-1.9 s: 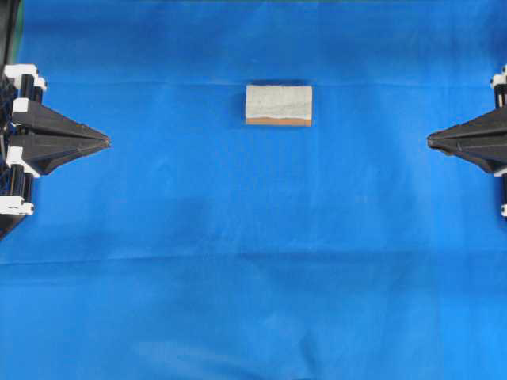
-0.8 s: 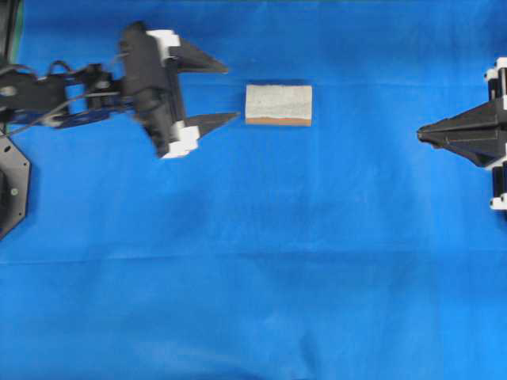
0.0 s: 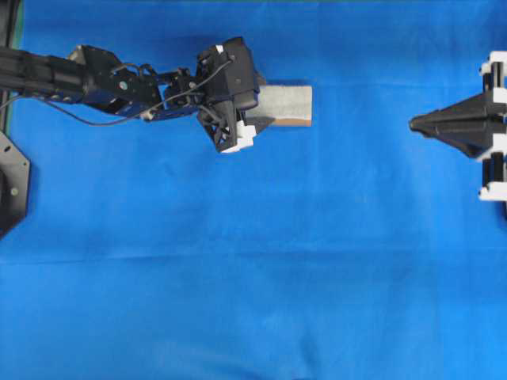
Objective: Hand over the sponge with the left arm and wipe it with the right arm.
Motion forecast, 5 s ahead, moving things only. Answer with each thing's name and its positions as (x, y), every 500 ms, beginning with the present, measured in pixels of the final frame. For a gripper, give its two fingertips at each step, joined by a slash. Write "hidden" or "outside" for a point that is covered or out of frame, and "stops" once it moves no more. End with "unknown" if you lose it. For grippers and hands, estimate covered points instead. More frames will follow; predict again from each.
grey and orange sponge: (279, 104) (279, 105) (280, 107) (282, 148) (283, 157) (282, 157) (281, 158) (281, 158) (282, 158) (290, 157) (291, 159)
robot's left gripper: (268, 79)/(278, 127) (268, 85)/(277, 125) (268, 90)/(273, 115) (278, 142)/(282, 170) (278, 145)/(282, 173) (277, 145)/(280, 173) (277, 145)/(280, 173) (277, 146)/(280, 172) (278, 149)/(280, 169) (257, 131)/(261, 183) (212, 134)/(213, 187)
robot's right gripper: (418, 135)/(418, 117) (414, 129)/(415, 111) (414, 126)/(414, 108) (410, 122)/(411, 105) (389, 141)/(389, 124) (332, 183)/(331, 122) (297, 184)/(300, 125) (287, 187)/(290, 131) (290, 172)/(291, 147) (300, 171)/(301, 145) (306, 171)/(307, 145)

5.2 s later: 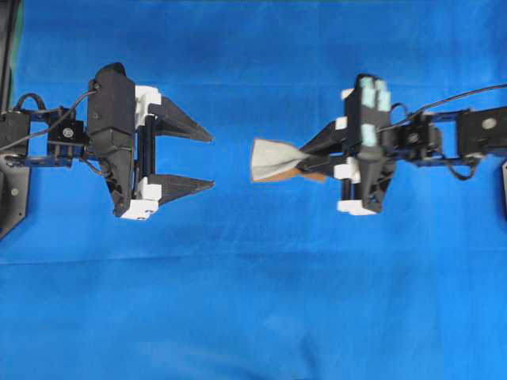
grey and orange sponge: (288, 161) (273, 178) (271, 160) (276, 121) (269, 173) (268, 194) (271, 182) (274, 170) (275, 206) (276, 167) (279, 149)
robot's right gripper: (298, 175)/(299, 150) (277, 195)/(278, 173) (275, 190)/(277, 168) (283, 130)/(288, 110) (276, 196)/(277, 174) (278, 222)/(278, 200) (295, 134)/(300, 114) (287, 168)/(290, 147) (286, 235)/(286, 212) (285, 163)/(289, 143) (289, 164)/(293, 143)

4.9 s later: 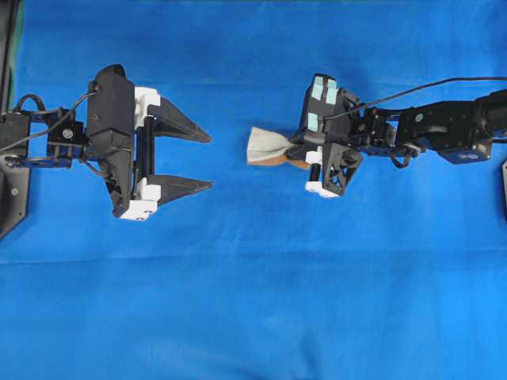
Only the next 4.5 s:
robot's left gripper: (210, 136)/(211, 188) (210, 135)/(211, 188) (210, 135)/(211, 188) (210, 135)/(211, 188) (210, 135)/(211, 188) (163, 125)/(162, 181) (88, 119)/(82, 178) (78, 131)/(71, 187) stops
robot's right gripper: (289, 163)/(293, 143) (287, 171)/(291, 147) (285, 188)/(291, 139) (299, 178)/(303, 123) (302, 178)/(305, 123) (370, 168)/(371, 107) (455, 174)/(452, 112) (457, 175)/(456, 116) stops

